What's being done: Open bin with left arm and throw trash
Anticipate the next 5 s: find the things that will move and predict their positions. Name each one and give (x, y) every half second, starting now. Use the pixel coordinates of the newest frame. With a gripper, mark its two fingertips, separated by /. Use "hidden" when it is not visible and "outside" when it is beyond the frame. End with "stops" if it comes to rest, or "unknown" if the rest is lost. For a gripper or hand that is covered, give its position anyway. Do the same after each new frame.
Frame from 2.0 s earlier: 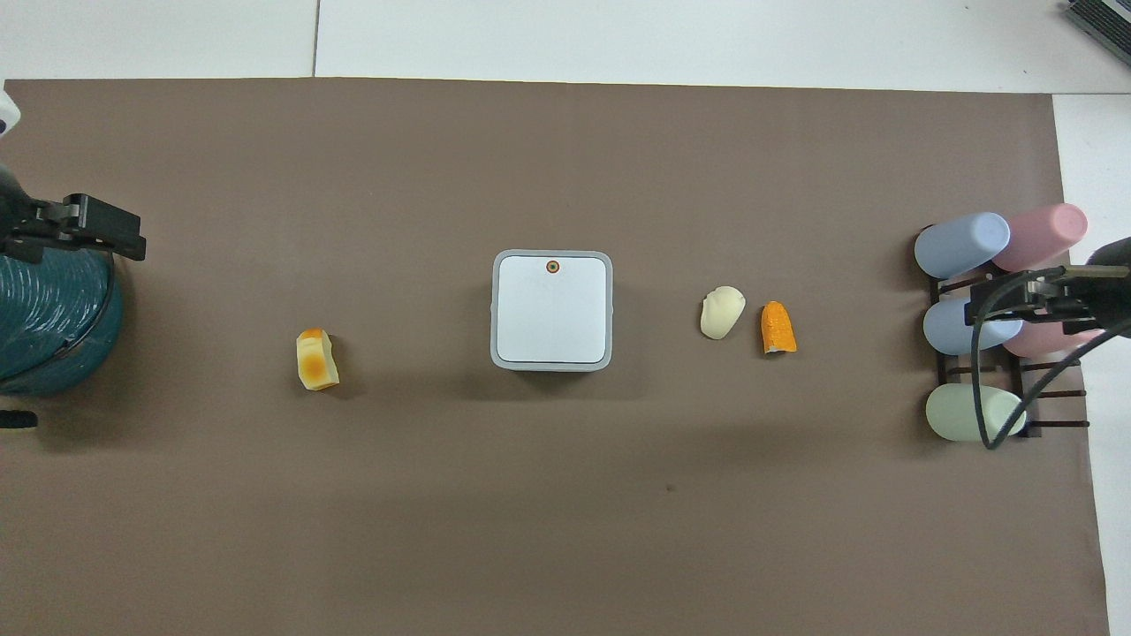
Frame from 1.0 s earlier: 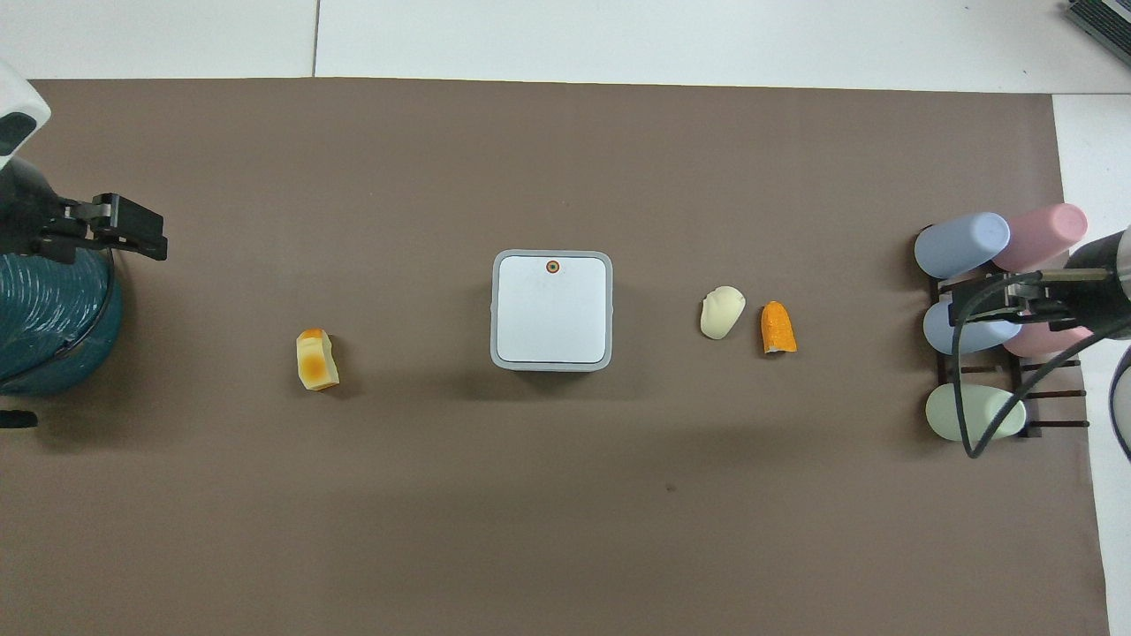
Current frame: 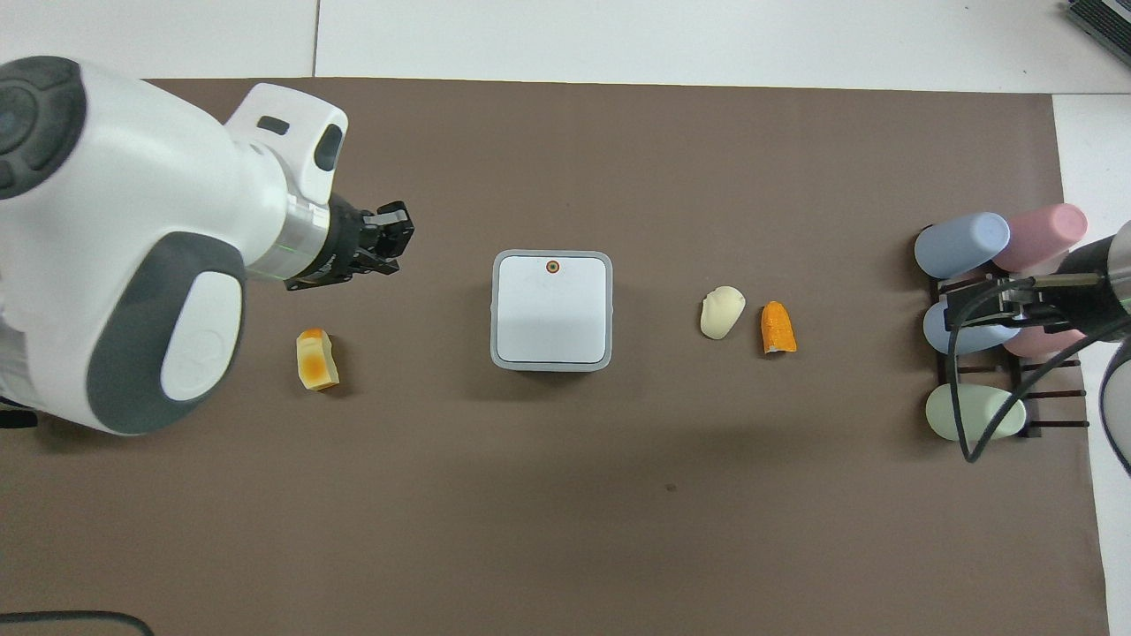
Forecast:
white bin lid: (551, 309) (551, 309) (551, 309) (551, 309) (551, 309) (551, 309) (551, 309) (551, 309) (551, 309) (551, 309) (551, 348)
orange food piece: (778, 329) (778, 329) (778, 329) (778, 329) (778, 329) (778, 328) (782, 314) (814, 275) (830, 254) (807, 246) (783, 241)
robot's left gripper: (381, 259)/(380, 259) (494, 251)/(493, 252) (530, 262)/(529, 262) (558, 271)/(557, 271) (557, 262)/(556, 263) (557, 263)/(556, 263) (558, 264)/(557, 264) (558, 264)/(557, 265) (552, 269)/(551, 270) (539, 271)/(538, 271) (431, 233)/(430, 233)
robot's right gripper: (1046, 321)/(952, 319) (1012, 299)/(925, 299) (909, 265)/(834, 271) (836, 282)/(772, 296) (822, 321)/(763, 338) (803, 330)/(763, 342) (789, 328)/(765, 334) (830, 286)/(802, 292) (848, 267)/(817, 269) (821, 265)/(791, 263) (807, 256)/(777, 252)

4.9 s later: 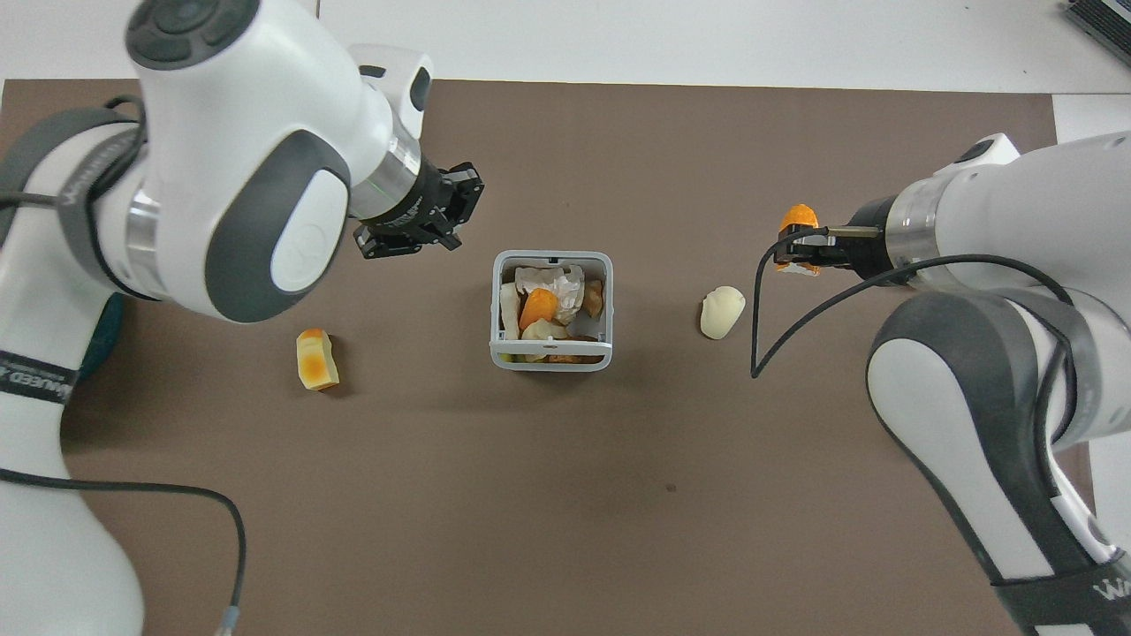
orange food piece: (799, 240) (702, 242) (592, 261) (559, 290) (579, 305) (588, 313) stops
yellow bread piece: (316, 359) (316, 359) (316, 359) (316, 359) (316, 359) (316, 359) (316, 359) (317, 359) (319, 340) (375, 297) (520, 308)
cream food piece: (721, 313) (721, 313) hidden hidden hidden hidden (721, 313) (721, 313) (721, 313) (722, 306) (739, 278)
robot's left gripper: (454, 237)/(453, 238) (268, 221)/(267, 221) (158, 220)/(135, 225) (248, 263)/(181, 272) (285, 299)/(224, 306) (302, 321)/(244, 327) (336, 335)/(283, 339) (324, 340)/(301, 342) (310, 320)/(307, 321) (374, 266)/(370, 267) (514, 283)/(510, 284)
robot's right gripper: (809, 257)/(779, 253) (711, 260)/(682, 255) (607, 276)/(579, 278) (576, 303)/(549, 308) (595, 300)/(534, 309) (684, 232)/(614, 232) (799, 266)/(730, 268) (778, 300)/(718, 301) (753, 316)/(694, 314) (734, 315)/(706, 314) (742, 281)/(729, 280)

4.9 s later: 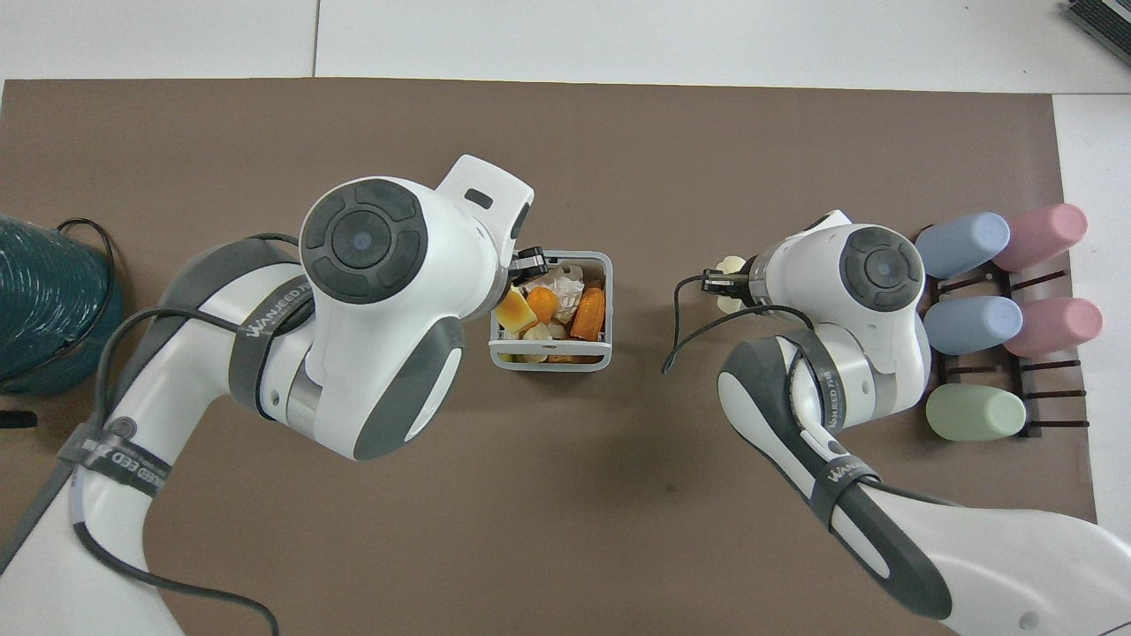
yellow bread piece: (512, 306) (553, 317) (555, 303) (546, 287) stops
cream food piece: (732, 284) (771, 248) (772, 240) (716, 229) (608, 263) (573, 291) (562, 305) (558, 309) (557, 308) (559, 313) (565, 320)
robot's left gripper: (499, 278)/(495, 279) (567, 290)/(534, 301) (583, 278)/(511, 302) (476, 235)/(402, 265) (222, 214)/(134, 237) (170, 252)/(74, 259) (185, 257)/(92, 263) (188, 261)/(96, 267) (187, 257)/(95, 263) (184, 248)/(92, 254) (184, 240)/(92, 241)
robot's right gripper: (735, 290)/(721, 289) (774, 251)/(765, 249) (774, 245)/(765, 244) (729, 233)/(720, 232) (605, 265)/(596, 262) (568, 296)/(560, 293) (566, 302)/(558, 299) (560, 310)/(545, 305) (566, 312)/(537, 302) (564, 303)/(527, 290) (580, 283)/(524, 264)

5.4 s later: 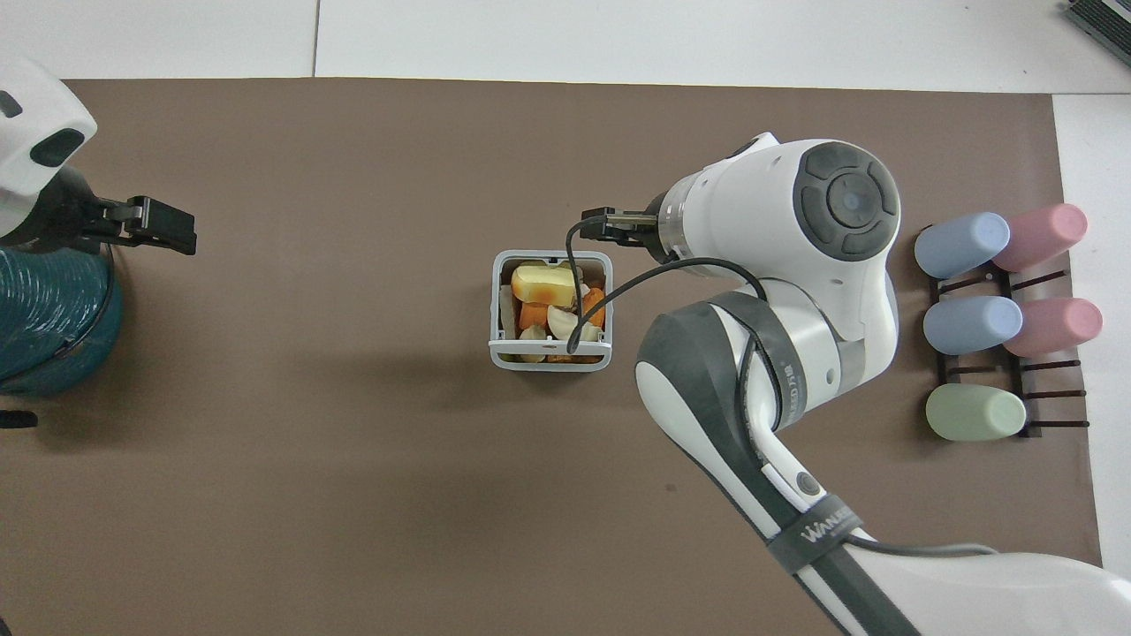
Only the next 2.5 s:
robot's right gripper: (667, 241)/(596, 232) (821, 195)/(742, 194) (977, 243)/(883, 236) (1062, 289)/(969, 284) (1084, 296)/(992, 293) (1077, 303)/(983, 302)

